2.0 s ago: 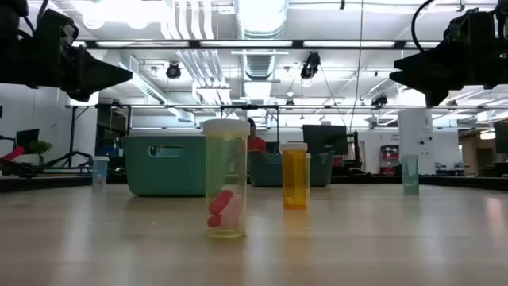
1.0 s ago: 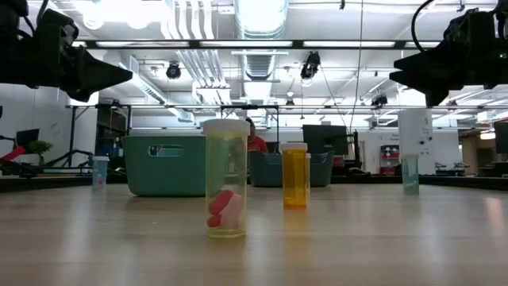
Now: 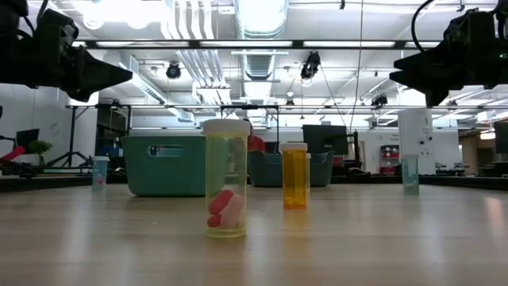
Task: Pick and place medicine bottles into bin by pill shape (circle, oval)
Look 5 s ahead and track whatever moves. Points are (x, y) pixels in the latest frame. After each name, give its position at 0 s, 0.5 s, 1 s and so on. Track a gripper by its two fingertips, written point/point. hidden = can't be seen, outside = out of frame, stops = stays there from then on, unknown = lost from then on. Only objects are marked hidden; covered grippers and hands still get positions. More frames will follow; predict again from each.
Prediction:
robot's left gripper: (132, 83)/(132, 83) (132, 83)/(132, 83) (132, 83)/(132, 83) (132, 83)/(132, 83) (132, 83)/(132, 83) (133, 80)/(133, 80) (129, 37)/(129, 37) (140, 12)/(140, 12) (179, 9)/(179, 9) (210, 47)/(210, 47) (194, 104)/(194, 104)
robot's right gripper: (392, 81)/(389, 89) (392, 81)/(389, 89) (392, 81)/(389, 89) (392, 81)/(389, 89) (392, 81)/(389, 89) (392, 78)/(389, 91) (388, 88)/(390, 96) (385, 56)/(388, 64) (368, 36)/(371, 40) (358, 36)/(360, 39) (358, 37)/(360, 39)

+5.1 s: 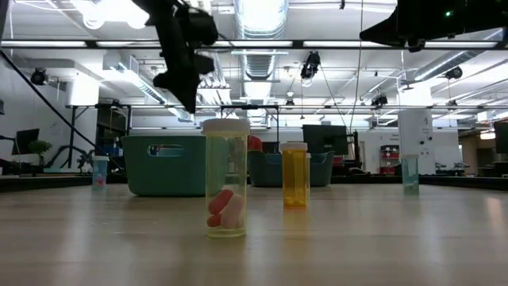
pink pill bottle: hidden hidden hidden hidden hidden hidden hidden hidden hidden (210, 106) (203, 82)
robot's left gripper: (191, 112)/(191, 112) (191, 133)/(194, 132) (184, 141)/(196, 141) (181, 152)/(193, 151) (183, 157)/(195, 156) (184, 157)/(196, 157) (184, 157)/(196, 156) (183, 161)/(194, 162) (185, 159)/(192, 160) (205, 109)/(211, 108) (197, 70)/(203, 66)

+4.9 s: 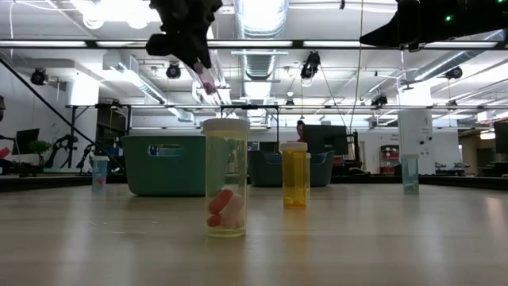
pink pill bottle: (205, 79) (190, 103) (186, 124) (193, 141) hidden hidden hidden hidden hidden hidden hidden
robot's left gripper: (200, 70)/(205, 66) (188, 95)/(193, 92) (186, 115)/(190, 114) (192, 128)/(196, 128) (197, 150)/(201, 150) (203, 151)/(207, 151) (205, 151)/(209, 151) (204, 155)/(208, 155) (201, 157)/(207, 158) (203, 146)/(210, 146) (208, 116)/(214, 114)

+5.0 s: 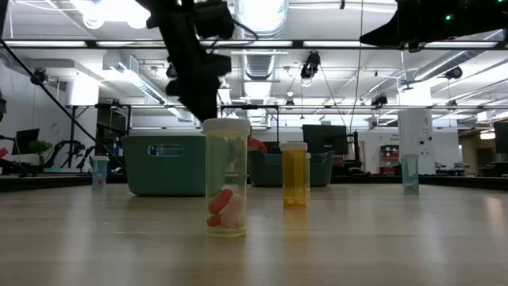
pale yellow clear pill bottle: (302, 176) (302, 176) (302, 176) (302, 176) (302, 176) (302, 176) (302, 176) (302, 176) (300, 172) (289, 150) (280, 131)
robot's left gripper: (207, 119)/(214, 118) (234, 35)/(234, 27) outside (179, 3)/outside (175, 4)/outside outside stops
robot's right gripper: (359, 41)/(360, 42) (346, 50)/(346, 53) (313, 35)/(314, 38) (285, 41)/(286, 44) (300, 93)/(300, 95) (296, 120)/(295, 121) (297, 141)/(295, 141) (300, 162)/(299, 159) (299, 164)/(298, 162) (296, 154)/(296, 153) (274, 115)/(276, 116)

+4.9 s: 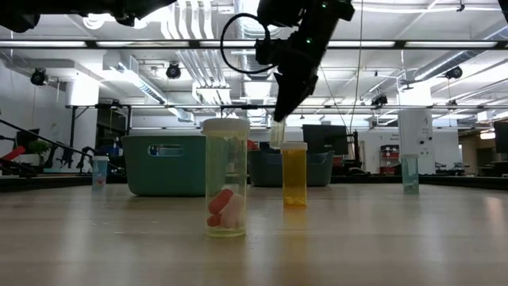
pale yellow clear pill bottle: (278, 130) (288, 133) (292, 137) hidden hidden hidden hidden hidden hidden hidden hidden
robot's right gripper: (276, 119)/(278, 120) (287, 124)/(291, 124) (290, 128)/(295, 128) (287, 147)/(291, 146) (290, 153)/(295, 152) (290, 153)/(295, 152) (292, 157)/(297, 157) (291, 158)/(297, 157) (289, 155)/(297, 154) (287, 117)/(294, 117) (296, 82)/(299, 86)

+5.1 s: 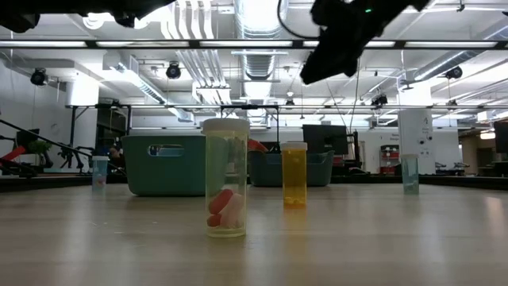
robot's left gripper: outside (182, 10)/outside (183, 51)/(187, 35) (146, 95)/(158, 87) (101, 125)/(115, 126) (99, 131)/(113, 133) (99, 135)/(113, 138) (96, 145)/(111, 148) (98, 152)/(113, 154) (96, 158)/(110, 161) (98, 160)/(105, 163)
robot's right gripper: (302, 74)/(304, 79) (334, 39)/(332, 43) (351, 25)/(349, 29) (354, 34)/(351, 37) (354, 36)/(352, 39) (355, 40)/(352, 42) (356, 41)/(353, 44) stops

